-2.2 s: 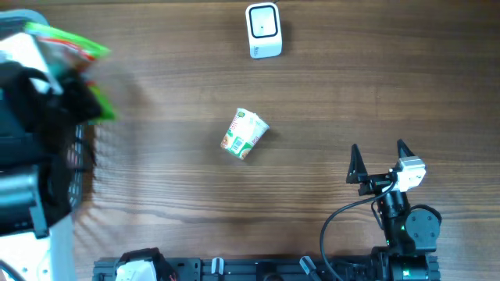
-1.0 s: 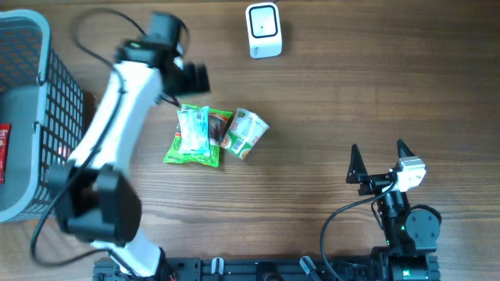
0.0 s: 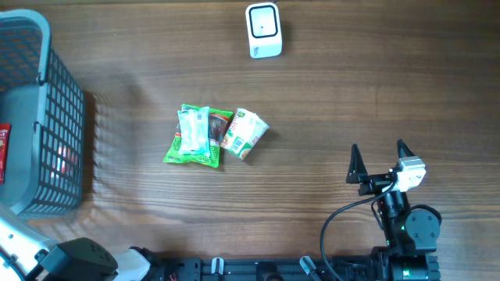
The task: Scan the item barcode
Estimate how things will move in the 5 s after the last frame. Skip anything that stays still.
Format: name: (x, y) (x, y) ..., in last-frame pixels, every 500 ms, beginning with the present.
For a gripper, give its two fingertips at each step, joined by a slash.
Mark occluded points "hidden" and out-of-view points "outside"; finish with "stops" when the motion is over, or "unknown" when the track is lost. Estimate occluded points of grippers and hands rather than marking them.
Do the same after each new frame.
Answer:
small red and white pack: (64, 160) (64, 160) (64, 160) (64, 160) (64, 160) (64, 160) (36, 145) (6, 126) (45, 97) (118, 114) (167, 132)
robot's left gripper: outside outside outside outside/(24, 141) (23, 159)/(49, 154) (40, 163)/(60, 160) (59, 163)/(75, 160) outside (50, 93)/(53, 92) (147, 108)/(149, 108) (166, 130)/(168, 130)

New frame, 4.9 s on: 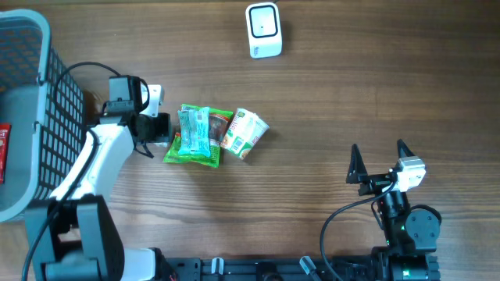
green snack bag: (198, 136) (218, 137) stops
light blue packet: (194, 131) (216, 134) stops
instant noodle cup: (245, 133) (260, 139) stops
small red and white pack: (162, 131) (188, 134) (184, 133) stops
red coffee stick sachet: (3, 153) (3, 153) (3, 153) (3, 153) (3, 153) (3, 153) (3, 153) (4, 153) (5, 154) (12, 153) (19, 147)
robot's left gripper: (162, 128)/(164, 128) (193, 134)/(200, 135) (178, 130)/(202, 135) (125, 65)/(165, 71) outside outside outside outside/(13, 146) outside/(22, 148) (15, 153)/(28, 151) (22, 149)/(22, 149)

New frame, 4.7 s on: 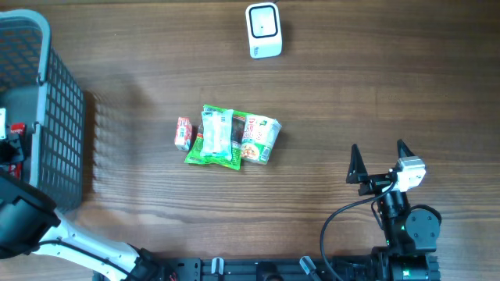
red coffee stick sachet: (16, 152) (22, 144) (22, 144) (22, 144) (21, 144) hidden hidden (155, 89) (199, 124) (198, 143) (198, 142)
robot's left gripper: (18, 153)/(25, 152) outside outside (4, 145)/(22, 136) (21, 162)/(33, 156) (15, 148)/(15, 148) (9, 90)/(9, 90) (166, 107)/(166, 107) (201, 131)/(218, 135) (189, 106)/(221, 116) (163, 89)/(200, 103)

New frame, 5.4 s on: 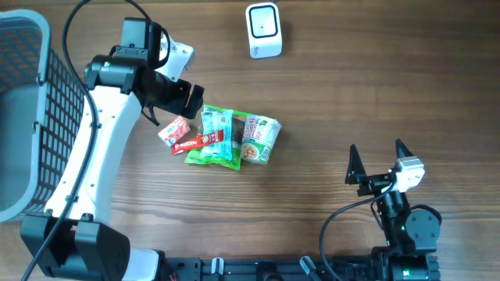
instant noodle cup: (260, 139) (260, 139) (260, 139) (260, 139) (260, 139) (260, 139) (260, 139) (258, 136) (282, 138) (308, 146) (316, 150)
robot's left gripper: (162, 89)/(200, 103) (159, 89)/(197, 103) (179, 83)/(214, 97) (189, 86)/(199, 85) (157, 86)/(194, 74) (164, 90)/(192, 80) (223, 116)/(224, 116) (212, 110)/(217, 108) stops
robot's right gripper: (351, 147)/(393, 141) (349, 149)/(391, 138) (318, 107)/(338, 107) (272, 121)/(298, 123) (257, 132)/(282, 137) (249, 135)/(275, 140) (277, 123)/(302, 133) (249, 134)/(273, 137) (262, 128)/(279, 130) (314, 146)/(337, 146) (300, 144)/(335, 141)

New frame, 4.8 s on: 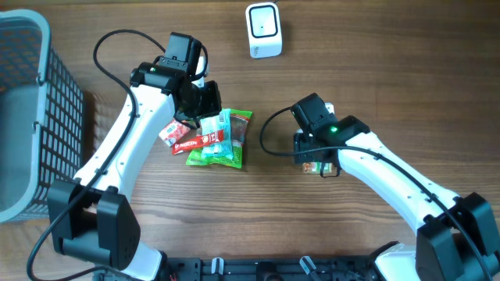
instant noodle cup: (316, 150) (316, 150) (315, 150) (312, 149) (308, 148) (304, 146) (297, 141) (289, 133) (289, 103) (301, 38) (308, 74)
robot's left gripper: (210, 110)/(219, 108) (201, 111)/(225, 104) (145, 105)/(173, 85) stops
robot's right gripper: (302, 149)/(331, 147) (318, 127)/(354, 132) (307, 143)/(335, 147) (303, 148)/(324, 151) (295, 148)/(320, 150) (292, 144)/(318, 147) (295, 132)/(316, 138) (286, 128)/(300, 145) (283, 116)/(300, 126) (283, 50)/(309, 44) (289, 64)/(314, 55)

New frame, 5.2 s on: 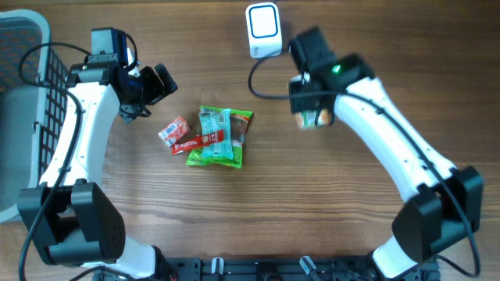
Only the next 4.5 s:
instant noodle cup: (311, 102) (315, 135) (313, 134) (299, 134) (294, 105) (304, 41) (293, 17) (283, 19) (309, 40) (333, 59)
robot's right gripper: (297, 103)/(320, 100) (298, 127)/(329, 123) (325, 131)/(346, 134) (291, 136)/(307, 133) (286, 134)/(303, 131) (305, 54)/(326, 49) (264, 11)/(281, 1) (272, 21)/(286, 12) (299, 17)/(322, 8) (333, 69)/(353, 66)

